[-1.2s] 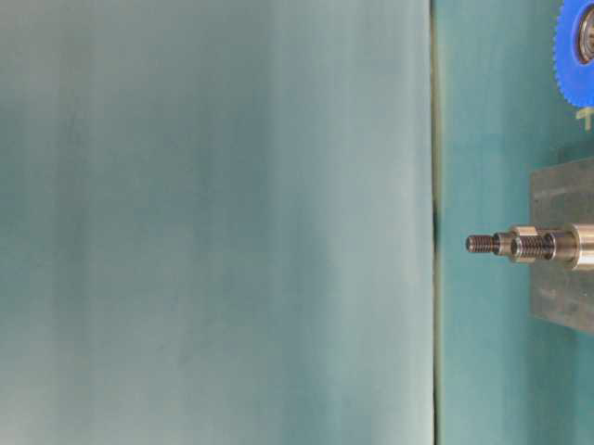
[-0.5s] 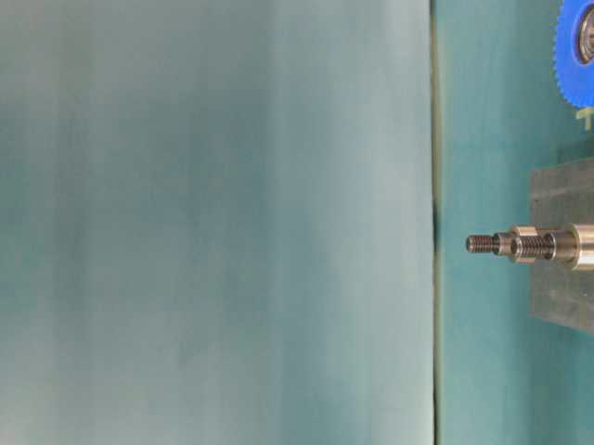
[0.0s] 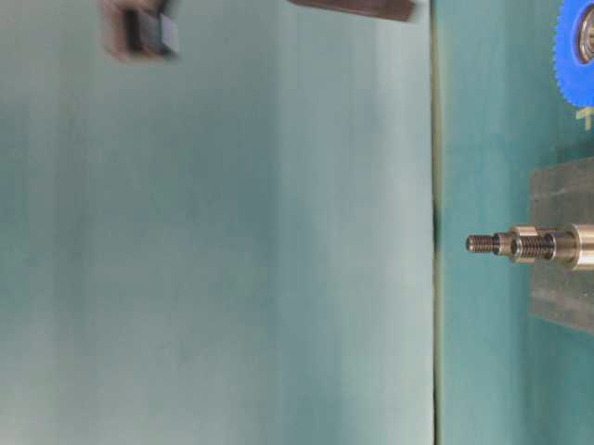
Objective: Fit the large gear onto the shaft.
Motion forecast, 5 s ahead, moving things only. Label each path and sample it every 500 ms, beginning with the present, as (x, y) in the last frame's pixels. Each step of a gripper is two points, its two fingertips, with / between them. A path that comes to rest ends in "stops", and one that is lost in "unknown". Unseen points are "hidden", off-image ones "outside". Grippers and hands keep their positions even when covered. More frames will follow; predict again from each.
large blue gear: (592, 40) (592, 40) (592, 40) (592, 40) (592, 40) (592, 40) (592, 40) (534, 83) (489, 143) (474, 195) (465, 238)
black robot gripper: (415, 11)/(411, 6) (544, 20)/(540, 16) (589, 35)/(586, 30) (592, 37)/(592, 32) (592, 34)/(592, 31) (592, 29)/(592, 31) (592, 29)/(592, 32) (526, 80)/(524, 78) (477, 143)/(473, 138) (464, 195)/(459, 190) (455, 238)/(450, 232)

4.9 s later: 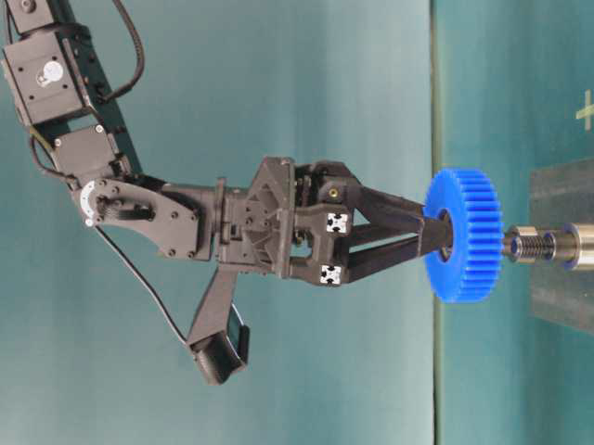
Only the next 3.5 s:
large blue gear: (463, 235) (470, 245) (472, 248) (483, 245) (497, 244) stops
black robot gripper: (454, 235)/(449, 230) (460, 245)/(455, 238) (463, 247)/(458, 240) (463, 244)/(459, 238) (464, 233)/(461, 228) (466, 225)/(464, 220) (464, 238)/(462, 233) (429, 232)/(427, 227)

